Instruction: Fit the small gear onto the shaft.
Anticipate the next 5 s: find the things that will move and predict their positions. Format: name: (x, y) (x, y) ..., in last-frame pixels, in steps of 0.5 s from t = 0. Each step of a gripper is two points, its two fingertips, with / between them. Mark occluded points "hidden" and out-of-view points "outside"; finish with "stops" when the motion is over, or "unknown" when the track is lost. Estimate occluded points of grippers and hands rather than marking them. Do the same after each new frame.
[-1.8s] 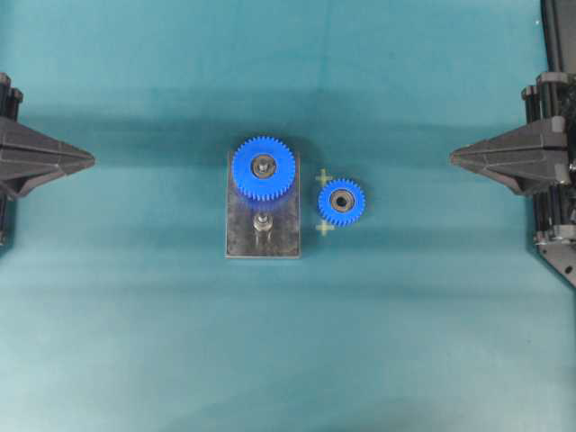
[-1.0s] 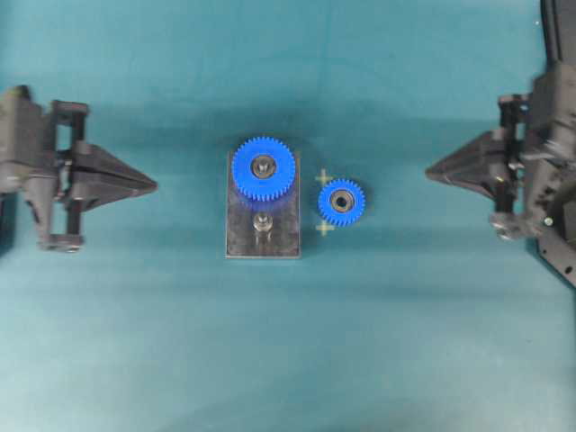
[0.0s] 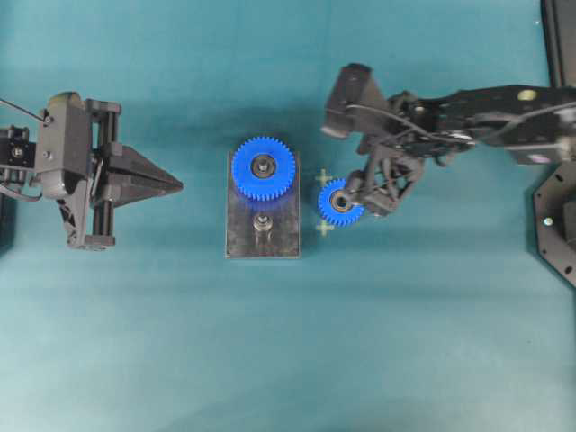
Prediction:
small blue gear: (341, 202) (341, 202) (341, 202) (341, 202) (324, 200) (282, 204) (263, 210) (263, 214) stops
robot's right gripper: (344, 197)/(362, 151) (339, 202)/(357, 158) (338, 205)/(356, 162) (343, 199)/(350, 181) (336, 194)/(344, 175) (273, 199)/(280, 179) (263, 206)/(270, 186) (264, 213)/(270, 193) (263, 214)/(269, 194) (256, 222)/(268, 185) (251, 198)/(251, 196)

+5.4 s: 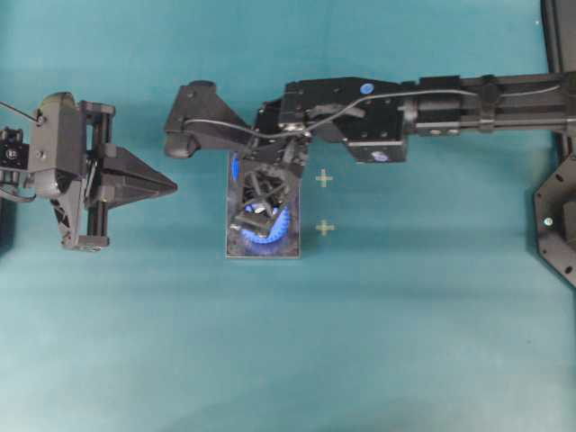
robot's right gripper: (255, 197)/(255, 197) (298, 209)/(298, 209) (255, 200)/(255, 200) (283, 206)/(283, 206) (270, 197)/(270, 197) (261, 201)/(261, 201) (327, 224)/(327, 224) (315, 199)/(315, 199) stops

